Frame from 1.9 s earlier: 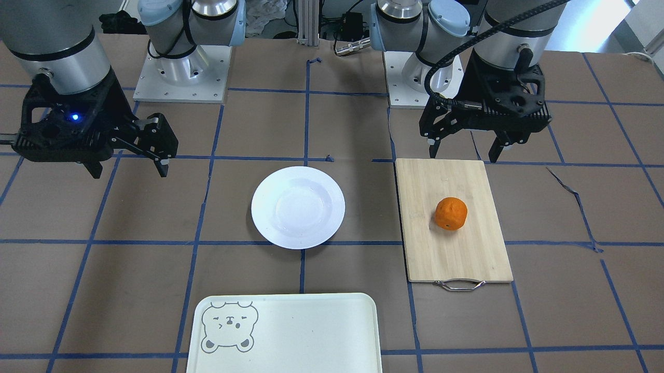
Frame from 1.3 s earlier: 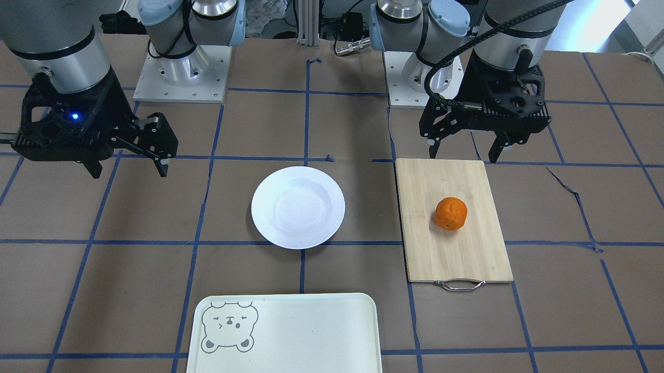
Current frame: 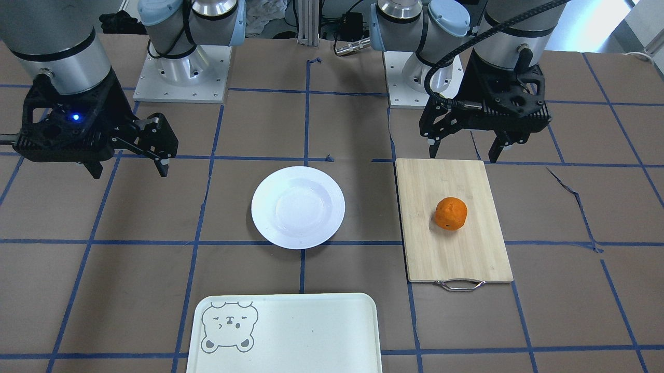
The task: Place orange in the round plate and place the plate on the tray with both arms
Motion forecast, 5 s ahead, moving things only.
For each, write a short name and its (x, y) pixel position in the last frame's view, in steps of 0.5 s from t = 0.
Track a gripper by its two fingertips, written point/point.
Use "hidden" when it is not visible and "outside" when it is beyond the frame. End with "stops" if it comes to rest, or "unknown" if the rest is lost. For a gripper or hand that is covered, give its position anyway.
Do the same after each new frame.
orange: (450, 213) (450, 213) (450, 213) (450, 213) (450, 213) (450, 213) (445, 213) (393, 203) (341, 200) (308, 203) (304, 204)
robot's left gripper: (490, 157)/(435, 154) (487, 154)/(434, 152) (487, 148)/(435, 149) (488, 165)/(445, 168) (469, 204)/(432, 200) (473, 218)/(436, 211) (465, 215)/(436, 209) (427, 207)/(398, 204) (346, 189)/(318, 192) (321, 196)/(294, 201) (333, 198)/(296, 202)
robot's right gripper: (163, 173)/(102, 174) (163, 172)/(102, 174) (163, 172)/(102, 174) (163, 172)/(102, 173) (160, 172)/(98, 175) (152, 175)/(89, 182) (161, 178)/(102, 181) (164, 179)/(108, 175) (160, 171)/(104, 167) (164, 168)/(108, 163) (182, 173)/(131, 170)

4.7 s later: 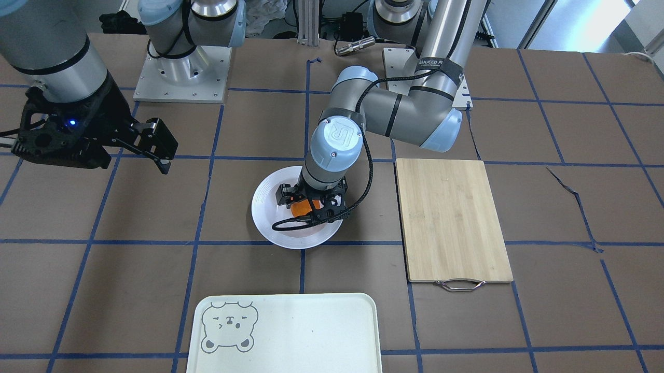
orange: (304, 204) (304, 204) (304, 204) (304, 204) (305, 204) (310, 204) (314, 203) (306, 226) (300, 277) (295, 334) (297, 358)
white round plate: (298, 207) (298, 207) (298, 207) (298, 207) (299, 207) (303, 207) (302, 208) (295, 233) (290, 279) (284, 331) (283, 351)
robot's left gripper: (324, 197)/(291, 202) (350, 199)/(312, 202) (420, 182)/(378, 182) (458, 147)/(409, 147) (468, 139)/(418, 140) (475, 142)/(425, 145) (475, 137)/(424, 140) stops
robot's right gripper: (166, 169)/(111, 164) (197, 179)/(150, 177) (245, 205)/(209, 206) (269, 206)/(239, 211) (281, 201)/(255, 206) (283, 200)/(266, 203) (277, 204)/(273, 204) (268, 225)/(266, 226) (253, 295)/(251, 294) (249, 345)/(247, 344) (251, 353)/(236, 348)

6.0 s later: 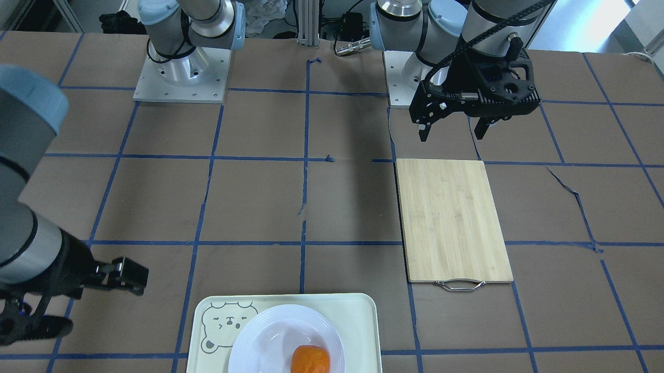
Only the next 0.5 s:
robot's right gripper: (141, 289)/(85, 293) (159, 154)/(97, 160)

